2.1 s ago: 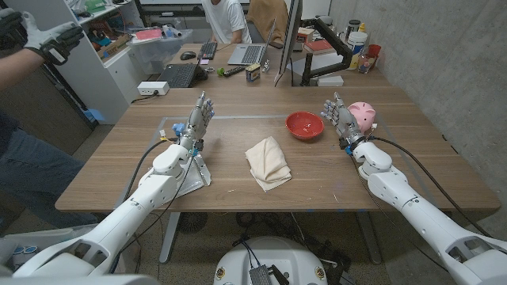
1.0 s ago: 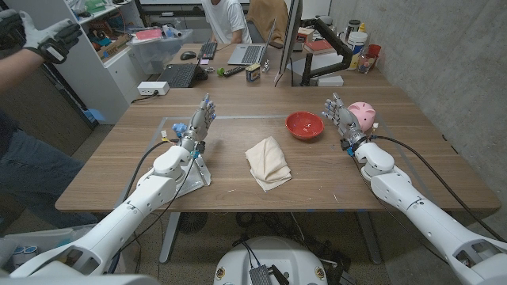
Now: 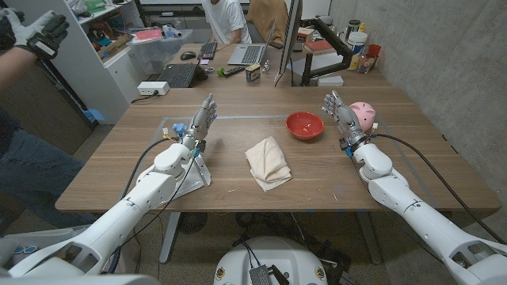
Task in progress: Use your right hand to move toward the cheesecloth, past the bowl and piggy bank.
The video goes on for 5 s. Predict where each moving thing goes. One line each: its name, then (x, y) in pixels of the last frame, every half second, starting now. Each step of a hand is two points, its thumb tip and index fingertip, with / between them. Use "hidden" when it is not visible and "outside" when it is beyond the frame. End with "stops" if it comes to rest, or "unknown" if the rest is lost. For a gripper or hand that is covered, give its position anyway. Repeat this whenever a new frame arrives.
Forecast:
right robot hand: (334, 91)/(327, 96) (329, 91)/(322, 95) (324, 92)/(318, 94) (320, 92)/(314, 93) (315, 93)/(310, 92) (309, 95)/(305, 91) (304, 95)/(299, 91) (300, 96)/(296, 92) (296, 97)/(292, 92) (291, 100)/(288, 93) (287, 103)/(284, 96)

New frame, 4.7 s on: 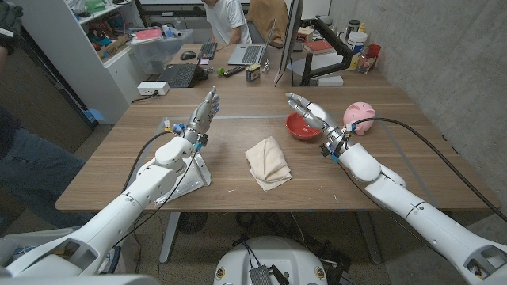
right robot hand: (289, 101)/(286, 94) (285, 105)/(282, 97) (281, 108)/(278, 99) (277, 112)/(274, 101) (273, 116)/(270, 104) (270, 121)/(267, 107) (266, 126)/(264, 111) (262, 132)/(260, 115) (259, 136)/(257, 119) (256, 141)/(254, 122) (254, 145)/(252, 126)

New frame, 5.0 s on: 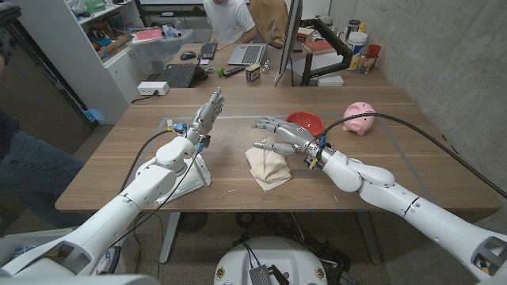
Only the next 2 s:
right robot hand: (254, 145)/(252, 126) (250, 151)/(247, 131) (247, 157)/(244, 137) (247, 160)/(244, 141) (246, 162)/(244, 143)

